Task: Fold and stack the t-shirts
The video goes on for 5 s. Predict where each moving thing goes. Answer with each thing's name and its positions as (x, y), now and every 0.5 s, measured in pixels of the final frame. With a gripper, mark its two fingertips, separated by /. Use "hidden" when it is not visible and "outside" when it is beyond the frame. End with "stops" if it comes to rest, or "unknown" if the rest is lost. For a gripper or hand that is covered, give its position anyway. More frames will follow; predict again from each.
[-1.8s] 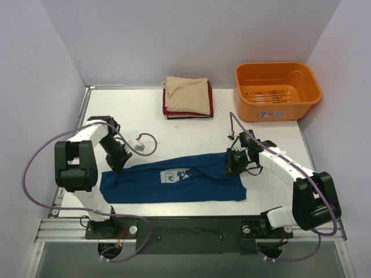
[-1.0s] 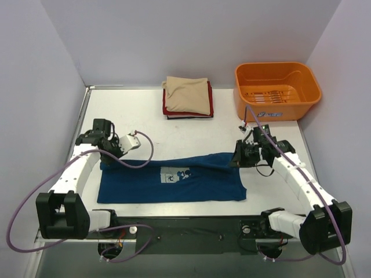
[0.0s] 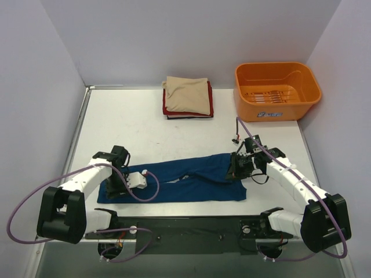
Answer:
robot's left gripper: (112, 191)/(113, 198) (110, 187)/(111, 191) (109, 179)/(109, 179) (107, 156)/(107, 156) (105, 160)/(105, 160) (106, 179)/(106, 179) (103, 174)/(106, 184) (172, 150)/(172, 156) (211, 173)/(212, 178) (213, 173)/(215, 178) (213, 175)/(213, 175)
robot's right gripper: (224, 179)/(226, 179) (227, 179)/(228, 179) (228, 176)/(229, 176) (226, 152)/(227, 152) (226, 163)/(227, 163) (225, 187)/(226, 187) (221, 190)/(231, 192) (226, 191)/(235, 195) (227, 196)/(234, 200) (229, 196)/(230, 197) (229, 197)/(230, 198)

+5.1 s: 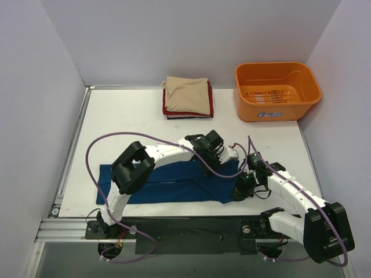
robot's left gripper: (213, 175)/(213, 175) (214, 167)/(214, 168) (214, 170)/(216, 176) (215, 175)/(216, 176) (215, 175)/(216, 178) (215, 177)/(216, 181) (213, 176)/(215, 181) (213, 175)/(213, 175) (212, 168)/(212, 170) (219, 175)/(219, 179) (215, 175)/(216, 180)
robot's right gripper: (229, 197)/(231, 197) (230, 192)/(231, 192) (231, 197)/(232, 197) (231, 196)/(232, 197) (231, 195)/(232, 196) (231, 196)/(233, 197) (231, 196)/(233, 197) (231, 195)/(232, 196) (230, 183)/(231, 184) (231, 199)/(232, 200) (230, 200)/(231, 201)

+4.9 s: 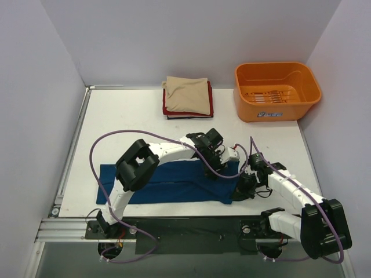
robot's left gripper: (215, 175)/(216, 180) (216, 179)/(216, 179) (215, 170)/(215, 170) (215, 176)/(216, 178) (212, 182)/(212, 187) (212, 178)/(212, 184) (212, 180)/(212, 180) (202, 171)/(202, 171) (197, 167)/(197, 167) (191, 155)/(194, 158) (197, 174)/(198, 175)
robot's right gripper: (230, 198)/(231, 199) (230, 200)/(231, 201) (230, 198)/(231, 199) (230, 195)/(232, 196) (230, 197)/(231, 197) (230, 197)/(231, 197) (231, 196)/(233, 197) (232, 175)/(234, 175) (228, 167)/(232, 167) (232, 163)/(235, 163) (224, 181)/(225, 182)

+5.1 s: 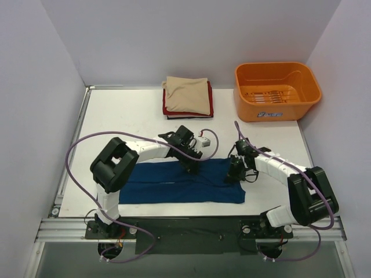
blue t-shirt: (172, 182) (172, 182) (172, 182) (175, 180) (190, 175) (205, 171) (205, 171) (205, 171) (205, 171) (205, 171) (209, 169)
robot's left gripper: (196, 173)/(197, 174) (194, 162)/(196, 166) (128, 150)/(133, 153) (121, 153)/(127, 156) (139, 165)/(144, 169) (138, 166)/(143, 170) (135, 170)/(140, 173) (139, 178)/(142, 181) (141, 183)/(141, 183) (140, 184)/(140, 184) (141, 174)/(141, 174)
robot's right gripper: (224, 181)/(226, 182) (230, 166)/(238, 169) (236, 194)/(246, 199) (241, 187)/(243, 188) (258, 166)/(260, 167) (269, 155)/(279, 161) (238, 142)/(253, 143) (155, 214)/(159, 201) (151, 220)/(151, 211) (150, 213)/(151, 208) (155, 198)/(156, 196)

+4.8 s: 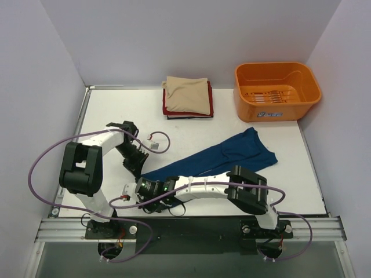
blue t-shirt: (205, 171) (216, 166) (224, 164) (227, 163) (228, 164) (228, 164) (228, 164) (228, 164) (228, 164) (227, 165) (225, 166)
robot's left gripper: (139, 179)/(139, 179) (156, 160)/(156, 160) (192, 151)/(192, 151) (209, 151)/(209, 151) (209, 146)/(213, 148) (185, 135)/(188, 136) (186, 160)/(188, 161) (182, 161)/(188, 165) (186, 166)/(190, 169) (187, 175)/(187, 175) (183, 164)/(187, 167)
robot's right gripper: (152, 208)/(152, 207) (176, 184)/(177, 183) (218, 175)/(219, 175) (231, 175)/(232, 175) (238, 175)/(244, 177) (219, 164)/(221, 164) (219, 153)/(220, 153) (229, 151)/(236, 152) (231, 176)/(237, 178) (239, 179)/(241, 180) (242, 168)/(254, 172)

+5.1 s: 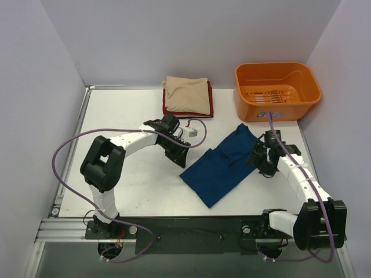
blue t-shirt: (225, 166) (224, 168) (215, 170) (211, 165) (211, 164) (211, 164) (211, 164) (211, 164) (210, 163) (206, 170) (201, 176)
robot's left gripper: (182, 165)/(185, 167) (183, 183)/(183, 183) (181, 193)/(184, 199) (178, 185)/(182, 192) (192, 198)/(190, 212) (193, 198)/(191, 207) (192, 197)/(190, 207) (190, 197)/(189, 207) (190, 200)/(190, 200) (184, 205)/(184, 205) (173, 196)/(173, 196)
robot's right gripper: (247, 166)/(259, 171) (259, 158)/(262, 161) (236, 148)/(237, 149) (228, 138)/(230, 139) (232, 131)/(245, 134) (234, 162)/(247, 165) (236, 193)/(243, 178) (241, 222)/(234, 207) (233, 214)/(227, 202) (228, 205)/(227, 203) (227, 200)/(227, 198)

